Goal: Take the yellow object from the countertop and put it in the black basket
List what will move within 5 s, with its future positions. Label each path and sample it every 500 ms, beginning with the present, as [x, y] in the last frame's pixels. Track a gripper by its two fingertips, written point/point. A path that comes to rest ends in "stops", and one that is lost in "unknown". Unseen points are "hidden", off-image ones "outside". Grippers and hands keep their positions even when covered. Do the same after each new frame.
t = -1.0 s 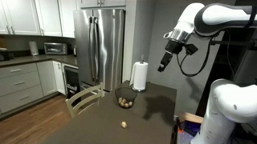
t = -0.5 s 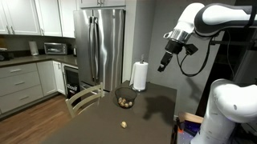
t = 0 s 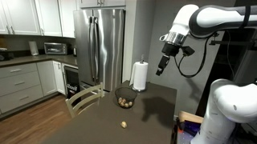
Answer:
black robot gripper: [157, 76]/[160, 73] [154, 85]/[156, 81] [143, 94]/[147, 88] [131, 98]/[138, 91] [127, 102]/[135, 95] [125, 107]/[133, 100] [122, 113]/[129, 107] [120, 118]/[128, 110] [121, 121]/[128, 113] [121, 123]/[128, 114] [121, 127]/[128, 118]

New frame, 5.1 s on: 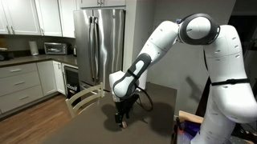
small yellow object: [124, 125] [124, 125] [124, 124] [123, 124] [122, 122] [123, 113] [122, 94] [122, 88] [124, 87] [126, 86] [127, 86]
black robot gripper: [121, 128]/[128, 118] [122, 129]/[127, 121] [123, 128]/[126, 124] [122, 127]/[125, 123] [122, 125]/[124, 121] [122, 116]/[125, 113] [121, 96]/[124, 94] [121, 90]/[124, 89] [123, 89]/[126, 88] [125, 88]/[128, 87] [125, 87]/[129, 86]

